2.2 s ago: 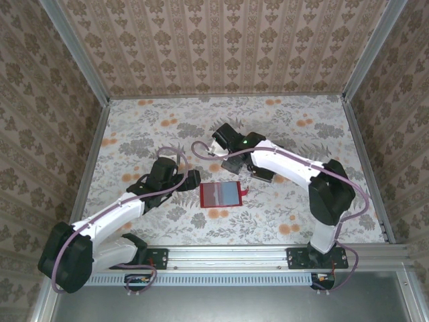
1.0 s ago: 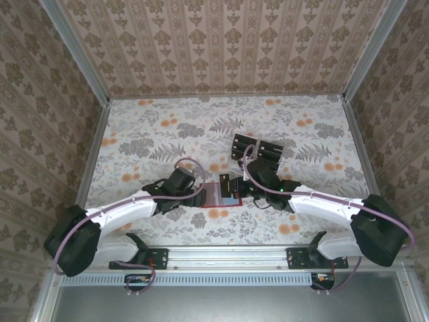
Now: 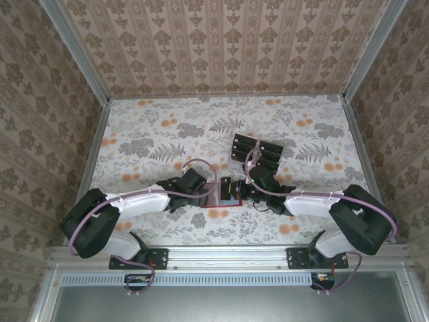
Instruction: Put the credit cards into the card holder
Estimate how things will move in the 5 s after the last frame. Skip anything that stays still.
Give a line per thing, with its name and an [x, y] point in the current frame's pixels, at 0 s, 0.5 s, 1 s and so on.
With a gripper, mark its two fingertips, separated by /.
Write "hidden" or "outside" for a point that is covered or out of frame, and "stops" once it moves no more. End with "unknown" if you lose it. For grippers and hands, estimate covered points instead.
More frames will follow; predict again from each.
black credit card: [226, 188] [225, 189] [225, 189] [224, 190] [223, 191] [222, 192] [220, 193] [216, 194] [212, 194] stops
robot's left gripper: [179, 189]/[202, 194] [177, 189]/[199, 194] [177, 189]/[199, 194] [177, 189]/[199, 194] [177, 190]/[199, 194] [177, 190]/[200, 194] [177, 189]/[200, 194] [177, 189]/[200, 194] [177, 190]/[200, 194] [176, 188]/[199, 191] [168, 186]/[191, 187]
robot's right gripper: [230, 187]/[230, 187] [229, 186]/[229, 186] [229, 189]/[229, 189] [229, 189]/[229, 189] [227, 191]/[227, 191] [225, 193]/[225, 193] [226, 195]/[226, 195] [223, 196]/[223, 196] [216, 194]/[216, 194] [213, 191]/[219, 193] [215, 189]/[215, 189]

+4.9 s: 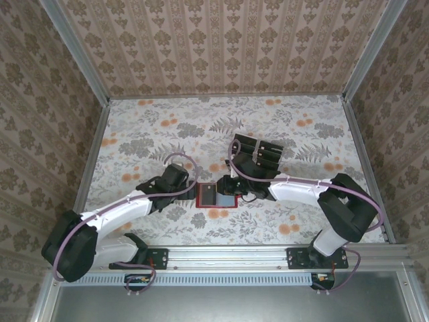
robot's right gripper: [217, 188]/[219, 188] [217, 194]/[217, 194] [218, 195]/[218, 195] [215, 193]/[215, 193] [212, 194]/[212, 194] [209, 194]/[209, 194] [211, 190]/[211, 190] [212, 192]/[212, 192] [217, 184]/[226, 183] [218, 189]/[227, 187] [212, 188]/[222, 187]

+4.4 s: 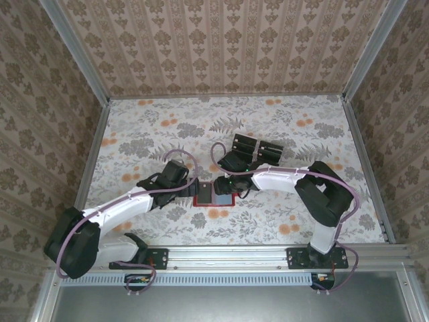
robot's left gripper: [170, 185]/[193, 184] [173, 185]/[195, 185] [180, 192]/[203, 195] [189, 194]/[210, 199] [194, 190]/[216, 195] [189, 192]/[211, 196] [187, 193]/[210, 197] [183, 194]/[206, 197] [183, 194]/[206, 198] [182, 193]/[205, 196] [167, 187]/[191, 187]
robot's right gripper: [218, 189]/[227, 187] [213, 188]/[223, 187] [209, 186]/[219, 187] [209, 186]/[218, 187] [208, 186]/[218, 187] [209, 185]/[218, 186] [213, 184]/[222, 186] [213, 186]/[222, 187] [214, 187]/[223, 189] [208, 188]/[217, 189] [191, 181]/[200, 182]

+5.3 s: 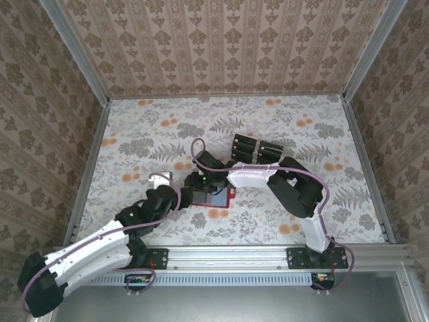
robot's right gripper: [188, 187]/[197, 188] [193, 170]/[202, 170] [239, 153]/[249, 148] [258, 167]/[263, 162] [260, 169]/[265, 165] [262, 169]/[264, 167] [264, 168]/[264, 167] [262, 166]/[262, 166] [258, 163]/[258, 163] [250, 161]/[250, 161] [220, 175]/[220, 175]

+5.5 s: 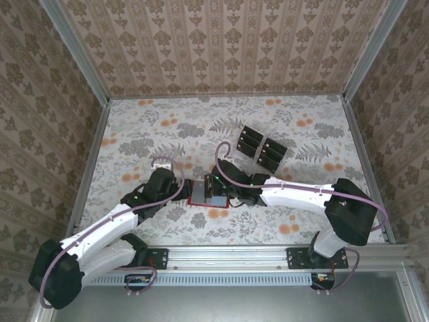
black credit card: [208, 187] [215, 189] [218, 189] [218, 186] [218, 184] [218, 183] [217, 184] [217, 187] [216, 188] [215, 190] [215, 192]
robot's left gripper: [163, 184]/[187, 183] [164, 185]/[187, 183] [165, 185]/[188, 184] [171, 191]/[193, 192] [174, 193]/[197, 196] stops
robot's right gripper: [212, 184]/[212, 184] [219, 189]/[219, 189] [227, 186]/[227, 186] [219, 180]/[219, 180] [223, 181]/[223, 181] [224, 180]/[224, 180] [222, 181]/[222, 181] [222, 184]/[222, 184] [222, 185]/[222, 185] [222, 188]/[222, 188] [222, 191]/[222, 191]

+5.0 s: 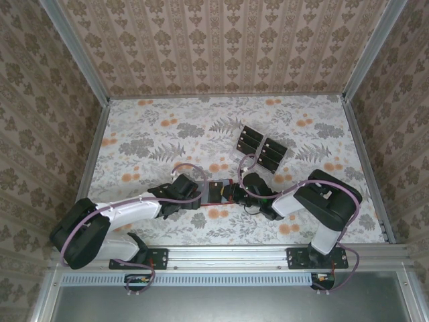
black credit card: [215, 192] [211, 192] [207, 192] [205, 192] [203, 193] [202, 193] [202, 193] [200, 193] stops
robot's left gripper: [171, 195]/[194, 197] [171, 195]/[194, 197] [171, 195]/[194, 197] [170, 190]/[193, 191] [162, 191]/[185, 189] [161, 194]/[185, 193] [161, 196]/[184, 195] [162, 195]/[185, 195] [162, 195]/[185, 194] [162, 194]/[185, 193] [162, 192]/[185, 191]
robot's right gripper: [222, 191]/[222, 191] [218, 191]/[218, 191] [213, 190]/[213, 190] [209, 190]/[211, 191] [211, 186]/[213, 186] [209, 189]/[209, 189] [212, 191]/[212, 191] [209, 189]/[209, 189] [203, 191]/[203, 191] [203, 184]/[203, 184] [208, 191]/[208, 191]

